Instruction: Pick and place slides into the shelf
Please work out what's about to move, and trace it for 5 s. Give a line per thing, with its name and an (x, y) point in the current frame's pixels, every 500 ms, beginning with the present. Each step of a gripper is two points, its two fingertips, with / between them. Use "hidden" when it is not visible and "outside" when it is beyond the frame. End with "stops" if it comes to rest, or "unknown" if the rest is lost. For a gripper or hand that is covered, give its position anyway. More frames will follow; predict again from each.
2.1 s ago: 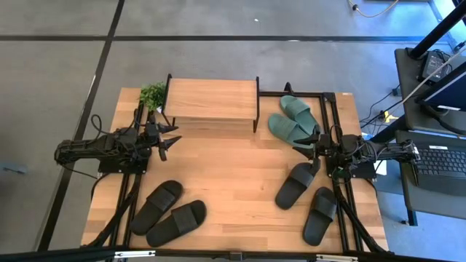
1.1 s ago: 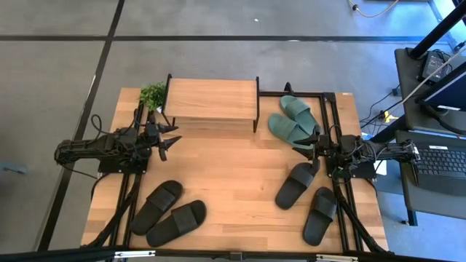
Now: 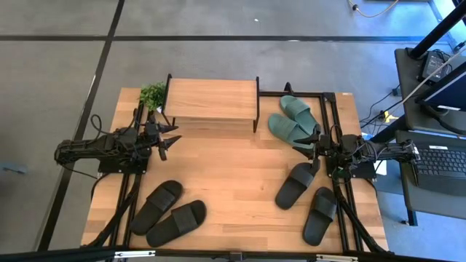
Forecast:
black slide sandal: (157, 207) (157, 207) (157, 207) (157, 207) (157, 207) (157, 207) (157, 207) (158, 202) (162, 190) (164, 184) (164, 180)
robot's left gripper: (179, 128)/(181, 136) (179, 128)/(181, 136) (178, 131)/(177, 140) (185, 146)/(183, 156) (192, 167)/(190, 176) (168, 187)/(167, 197) (147, 204)/(148, 213) (154, 198)/(155, 207) (159, 183)/(160, 187) (161, 179)/(161, 183) (162, 174)/(163, 177)

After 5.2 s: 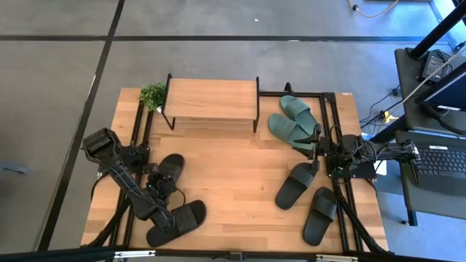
black slide sandal: (165, 179) (165, 179) (165, 179) (165, 179) (165, 179) (165, 179) (165, 180) (165, 181) (172, 177) (185, 165) (183, 120)
robot's left gripper: (162, 174)/(163, 177) (163, 174)/(163, 176) (161, 173)/(163, 178) (164, 170)/(166, 176) (163, 167)/(164, 173) (165, 169)/(166, 175) (165, 170)/(166, 173) (166, 171)/(166, 171) (166, 170)/(166, 170) (185, 150)/(185, 150) (175, 99)/(175, 100)

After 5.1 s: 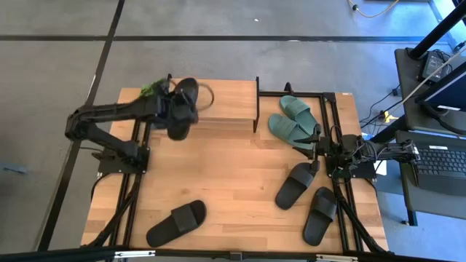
black slide sandal: (183, 108) (189, 91) (185, 94) (181, 94) stops
robot's left gripper: (178, 93)/(178, 94) (183, 76)/(183, 76) (180, 80)/(180, 80) (175, 82)/(175, 82) (174, 81)/(175, 83) (173, 78)/(177, 85) (173, 78)/(177, 85) (174, 80)/(178, 88) (172, 88)/(176, 96) (170, 80)/(176, 89) (185, 121)/(183, 132)

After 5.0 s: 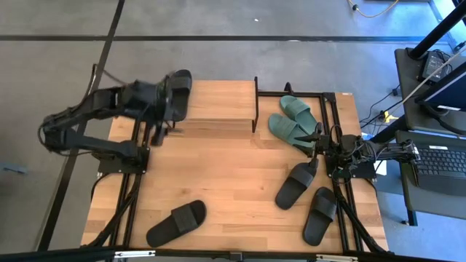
black slide sandal: (176, 223) (176, 223) (176, 223) (176, 223) (178, 223) (179, 222) (179, 222) (182, 219) (187, 213) (193, 196) (204, 137)
robot's left gripper: (185, 121)/(183, 132) (186, 177)/(181, 187) (184, 213)/(180, 222) (180, 220)/(176, 230) (185, 207)/(181, 215) (188, 207)/(184, 215) (188, 206)/(185, 214) (189, 206)/(185, 213) (190, 206)/(190, 208) (196, 179)/(196, 179) (201, 117)/(201, 117)

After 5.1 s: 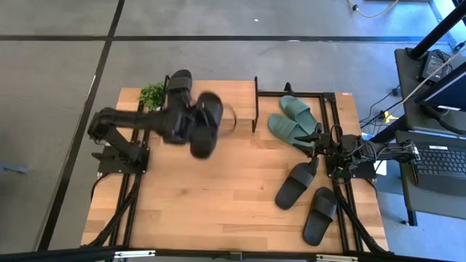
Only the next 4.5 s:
black slide sandal: (206, 125) (211, 93) (205, 92) (205, 92) (204, 92) stops
robot's left gripper: (200, 105)/(200, 105) (204, 76)/(204, 76) (199, 77)/(199, 77) (199, 78)/(199, 78) (197, 78)/(197, 78) (195, 79)/(195, 79) (194, 81)/(194, 81) (193, 80)/(195, 83) stops

